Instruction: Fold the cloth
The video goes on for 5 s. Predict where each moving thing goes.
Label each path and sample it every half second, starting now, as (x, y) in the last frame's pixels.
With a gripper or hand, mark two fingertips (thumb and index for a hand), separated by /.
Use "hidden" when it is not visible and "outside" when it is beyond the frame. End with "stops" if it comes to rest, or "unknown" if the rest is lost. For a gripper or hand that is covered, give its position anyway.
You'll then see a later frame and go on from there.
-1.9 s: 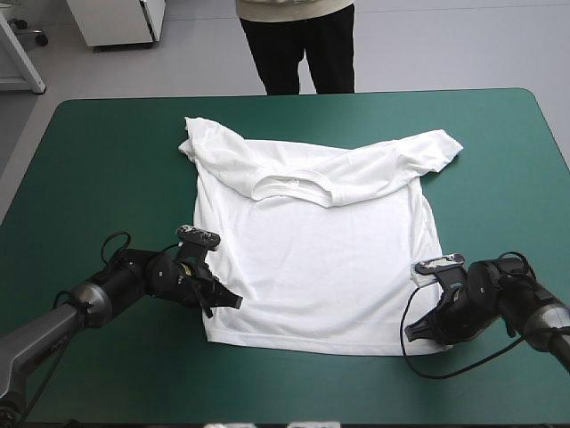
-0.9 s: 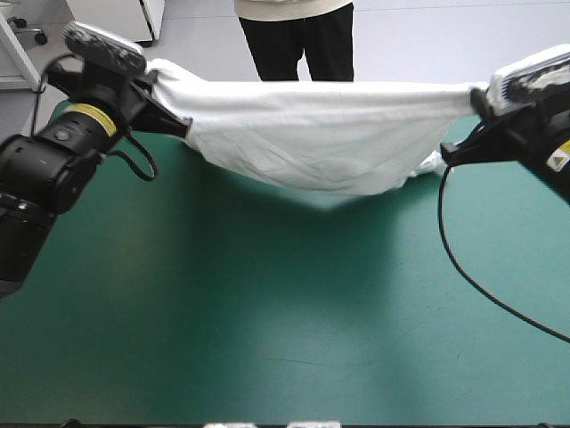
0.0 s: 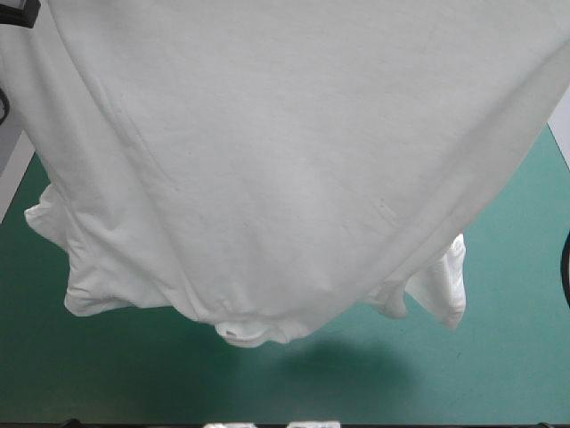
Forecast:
white T-shirt: (281, 147) (280, 150) (277, 98) (285, 92) (301, 170) (305, 217) (305, 235) (305, 236) stops
left gripper: outside (125, 6)/(130, 8) outside outside (194, 223)/(199, 225) (186, 309)/(192, 311) (182, 325)/(188, 327) (182, 308)/(196, 310) (180, 268)/(204, 272) (178, 230)/(196, 240) (177, 192)/(189, 208)
right gripper: outside (427, 2)/(424, 5) outside outside (433, 193)/(429, 197) (454, 280)/(450, 284) (454, 319)/(449, 326) (455, 309)/(444, 322) (453, 276)/(438, 290) (447, 247)/(431, 261) (441, 219)/(424, 231)

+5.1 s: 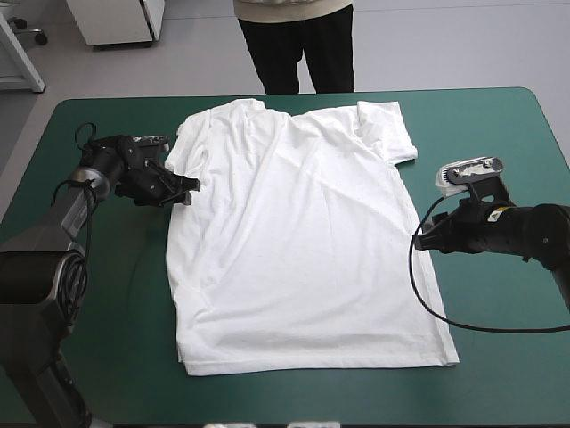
white T-shirt: (305, 241) (305, 241) (305, 241) (305, 241) (305, 240) (304, 223) (298, 175) (291, 159) (296, 153) (301, 148) (304, 153)
left gripper: (177, 188)/(188, 205) (182, 202)/(184, 210) (180, 207)/(183, 210) (181, 208)/(183, 210) (181, 206)/(183, 209) (169, 174)/(172, 177) (124, 93)/(128, 96) (81, 76)/(86, 81) (113, 98)/(116, 102) (144, 120)/(147, 123) (166, 153)/(169, 156)
right gripper: (440, 216)/(423, 228) (441, 213)/(424, 227) (436, 197)/(422, 210) (403, 164)/(399, 184) (396, 187)/(392, 197) (402, 162)/(400, 166) (438, 97)/(434, 102) (475, 93)/(472, 99) (458, 107)/(455, 112) (442, 120)/(439, 125) (431, 149)/(428, 153)
human hand on the right: outside outside outside (375, 10)/(380, 14) (380, 7)/(381, 11) (424, 23)/(423, 29) (445, 33)/(447, 41) (438, 37)/(435, 45) (429, 37)/(427, 45) (421, 37)/(419, 45) (414, 37)/(413, 44)

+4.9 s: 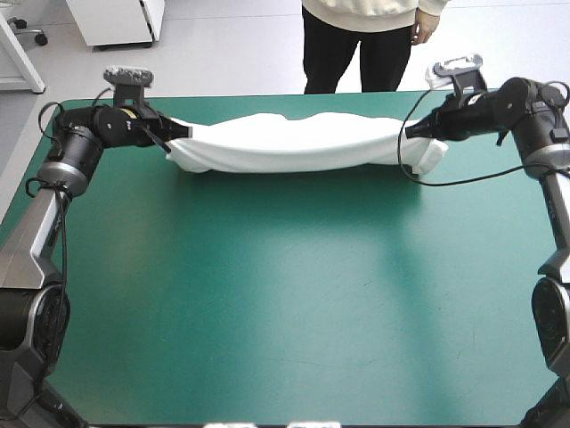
white T-shirt: (305, 144) (304, 181) (303, 219) (305, 232) stops
left gripper: (167, 136)/(170, 139) (164, 203)/(167, 207) (160, 271)/(163, 274) (159, 280)/(163, 283) (165, 223)/(174, 241) (170, 195)/(179, 213) (170, 194)/(179, 212) (170, 194)/(179, 212) (169, 196)/(176, 215) (166, 199)/(170, 219) (161, 194)/(165, 215)
right gripper: (429, 130)/(427, 135) (435, 202)/(431, 206) (440, 275)/(436, 278) (435, 294)/(431, 298) (453, 230)/(441, 248) (454, 226)/(457, 248) (450, 244)/(450, 253) (455, 238)/(456, 244) (432, 235)/(432, 240) (389, 235)/(386, 239) (368, 216)/(372, 234)

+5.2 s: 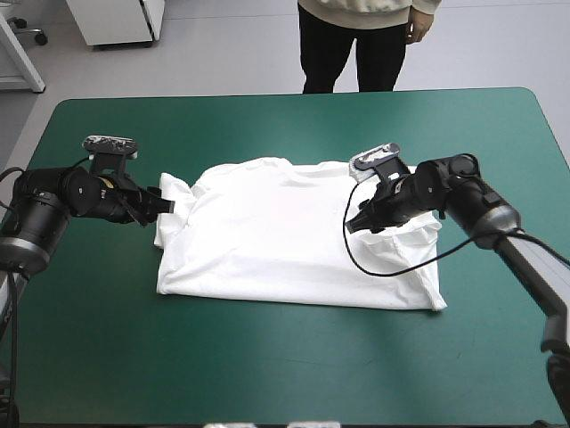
left gripper: (159, 191)/(164, 211) (157, 180)/(160, 203) (163, 188)/(166, 202) (171, 196)/(173, 201) (201, 212)/(204, 215) (231, 227)/(236, 230) (218, 212)/(237, 195) (161, 239)/(160, 261) (177, 267)/(177, 292) (176, 277)/(174, 293) (169, 289)/(171, 292)
right gripper: (365, 206)/(374, 231) (384, 193)/(375, 216) (386, 193)/(376, 216) (387, 194)/(377, 217) (388, 198)/(378, 218) (389, 201)/(379, 220) (417, 199)/(407, 218) (455, 262)/(441, 284) (444, 262)/(430, 284) (442, 263)/(429, 286) (433, 276)/(428, 308)
human hand on the right: (409, 36)/(407, 44) (409, 36)/(407, 44) (409, 36)/(407, 44) (409, 36)/(406, 44) (409, 36)/(407, 44) (409, 36)/(407, 44) (415, 32)/(413, 40) (433, 30)/(431, 38) (420, 37)/(417, 45) (407, 38)/(406, 46) (399, 43)/(403, 51)

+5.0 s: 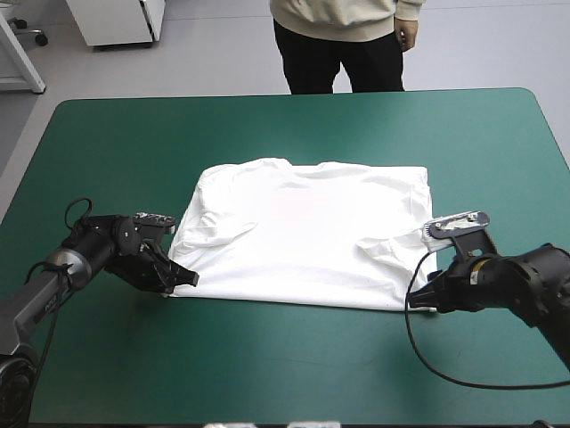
white T-shirt: (305, 235) (305, 235) (305, 235) (306, 238) (309, 241) (310, 231) (309, 226) (308, 222) stops
left gripper: (169, 289)/(171, 292) (169, 289)/(171, 292) (169, 289)/(171, 293) (165, 291)/(168, 294) (157, 264)/(160, 268) (163, 224)/(166, 228) (180, 204)/(183, 208) (203, 188)/(206, 191) (242, 183)/(247, 185) (282, 192)/(289, 192) (301, 225)/(307, 226)
right gripper: (434, 276)/(428, 308) (428, 292)/(425, 311) (423, 309)/(421, 314) (424, 312)/(422, 317) (433, 301)/(430, 306) (433, 265)/(430, 269) (427, 229)/(424, 234) (430, 199)/(426, 204) (465, 183)/(452, 192) (496, 173)/(476, 185) (479, 195)/(463, 212)

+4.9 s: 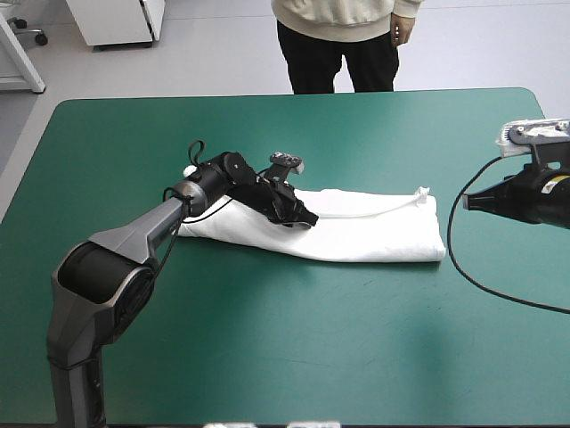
white T-shirt: (308, 221) (308, 221) (308, 221) (308, 221) (299, 217) (264, 211) (243, 212) stops
left gripper: (300, 225)/(306, 226) (303, 227)/(309, 228) (303, 227)/(309, 228) (303, 227)/(309, 228) (290, 201)/(297, 201) (191, 157)/(198, 154) (151, 151)/(159, 147) (143, 152)/(151, 148) stops
right gripper: (487, 190)/(467, 202) (455, 209)/(454, 238) (433, 216)/(434, 236) (418, 224)/(420, 233) (403, 205)/(403, 211) (308, 185)/(307, 190) (234, 197)/(232, 201) (213, 183)/(223, 198) (262, 140)/(277, 165) (297, 165)/(301, 188) (311, 195)/(308, 216)

